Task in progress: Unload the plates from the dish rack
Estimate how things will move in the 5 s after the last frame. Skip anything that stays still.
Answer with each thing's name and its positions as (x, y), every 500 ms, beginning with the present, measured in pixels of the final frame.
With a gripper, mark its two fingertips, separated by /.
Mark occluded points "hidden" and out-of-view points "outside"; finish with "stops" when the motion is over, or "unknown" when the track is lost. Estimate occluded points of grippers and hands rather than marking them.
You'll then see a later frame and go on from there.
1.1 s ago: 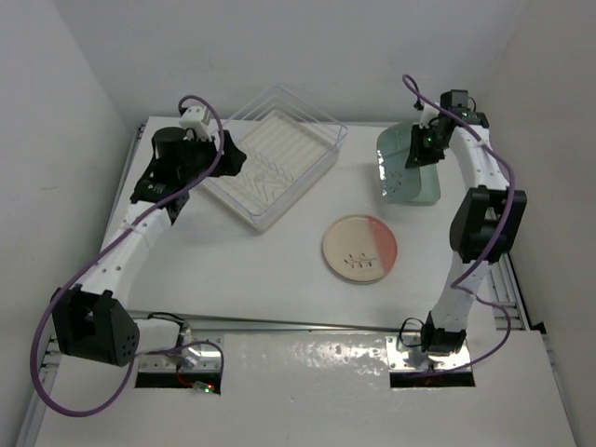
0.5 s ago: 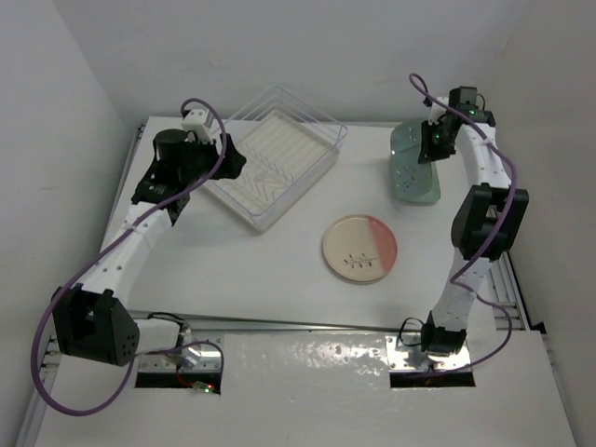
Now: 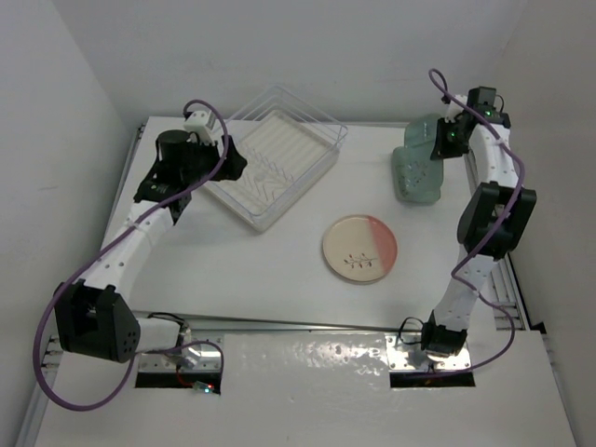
green rectangular divided plate: (423, 155) (418, 163) (415, 163) (411, 167) (410, 169) (410, 168) (410, 168) (410, 173) (407, 178) stops
green rectangular plate: (415, 173) (415, 174) (412, 175) (407, 180) stops
robot's left gripper: (222, 158)/(246, 161) (222, 162)/(246, 165) (221, 164)/(246, 166) (222, 170)/(246, 172) stops
robot's right gripper: (434, 158)/(438, 158) (427, 165)/(430, 165) (422, 166)/(426, 166) (416, 171)/(419, 173) (414, 176)/(416, 179) (412, 174)/(414, 177) (412, 174)/(413, 178) (412, 180)/(413, 184) (408, 178)/(414, 189) (409, 182)/(419, 197) (416, 187)/(425, 199)

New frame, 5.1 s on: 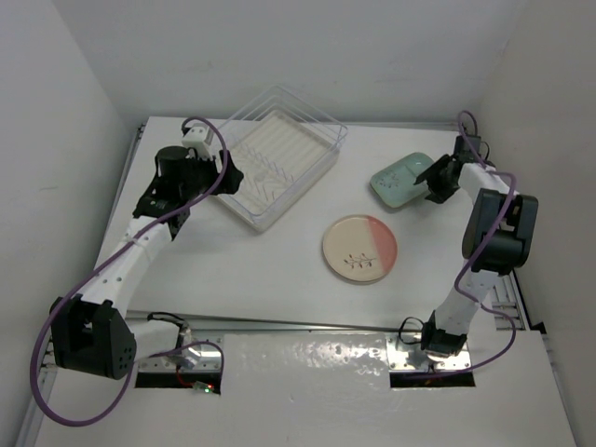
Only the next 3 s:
robot's left gripper: (218, 171)/(242, 174) (205, 164)/(232, 175) (165, 206)/(204, 218) (148, 216)/(190, 218) (149, 221)/(191, 222) (153, 221)/(194, 223) (150, 209)/(192, 211)
robot's right gripper: (417, 185)/(426, 197) (425, 181)/(445, 193) (431, 224)/(467, 233) (450, 235)/(490, 247) (451, 240)/(491, 252) (451, 241)/(492, 251) (452, 236)/(493, 247)

